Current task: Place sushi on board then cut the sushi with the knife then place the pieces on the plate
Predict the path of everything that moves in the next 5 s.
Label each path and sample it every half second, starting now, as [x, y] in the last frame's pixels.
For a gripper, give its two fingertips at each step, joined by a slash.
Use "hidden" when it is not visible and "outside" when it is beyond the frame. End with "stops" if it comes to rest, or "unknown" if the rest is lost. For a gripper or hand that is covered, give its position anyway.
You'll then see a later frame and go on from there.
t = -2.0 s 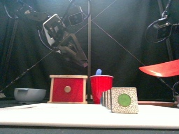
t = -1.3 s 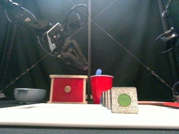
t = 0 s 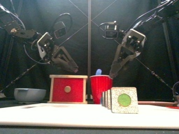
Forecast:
sushi piece with red centre: [109, 99] [109, 99] [109, 99] [109, 99] [112, 96] [122, 85] [124, 88] hidden hidden hidden hidden
left gripper: [75, 72]/[77, 70] [74, 73]/[76, 72] [72, 75]/[75, 73] [72, 75]/[74, 74] [72, 75]/[74, 74] [72, 76]/[74, 74] [71, 77]/[73, 75] [71, 78]/[73, 76] [69, 79]/[71, 78] [68, 80]/[71, 79] [68, 81]/[70, 79]
right gripper: [112, 78]/[110, 78] [110, 83]/[108, 84] [108, 89]/[107, 89] [110, 93]/[108, 93] [113, 95]/[111, 94] [121, 85]/[120, 85] [124, 88]/[123, 88] [122, 87]/[120, 87] [115, 82]/[113, 82] [111, 85]/[109, 85] [113, 94]/[111, 93]

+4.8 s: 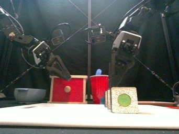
sushi piece with green centre: [113, 99] [112, 99] [120, 87] [132, 82] [135, 93] [135, 99] stops
sushi piece with red centre: [117, 99] [117, 99] [117, 99] [117, 99] [117, 99] [117, 99] [117, 99] [117, 99] [120, 96] [126, 88] [133, 79]
right gripper: [113, 91]/[110, 91] [113, 97]/[111, 97] [122, 88]/[120, 87] [132, 84]/[131, 83] [137, 93]/[134, 93] [137, 95]/[133, 95] [130, 84]/[127, 84] [121, 80]/[119, 80] [121, 86]/[118, 86] [127, 83]/[125, 83] [133, 80]/[131, 79]

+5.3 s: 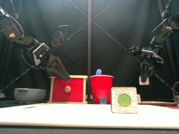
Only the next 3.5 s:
sushi piece with red centre: [144, 81] [149, 94] [150, 99] stops
sushi piece with green centre: [124, 100] [124, 100] [124, 100] [124, 100] [124, 100] [124, 100] [129, 99] [138, 87]
right gripper: [143, 82]/[142, 81] [148, 95]/[147, 94] [143, 90]/[141, 89] [133, 72]/[131, 73] [136, 70]/[129, 81] [126, 93]/[119, 92] [127, 97]/[123, 96] [136, 86]/[134, 85]

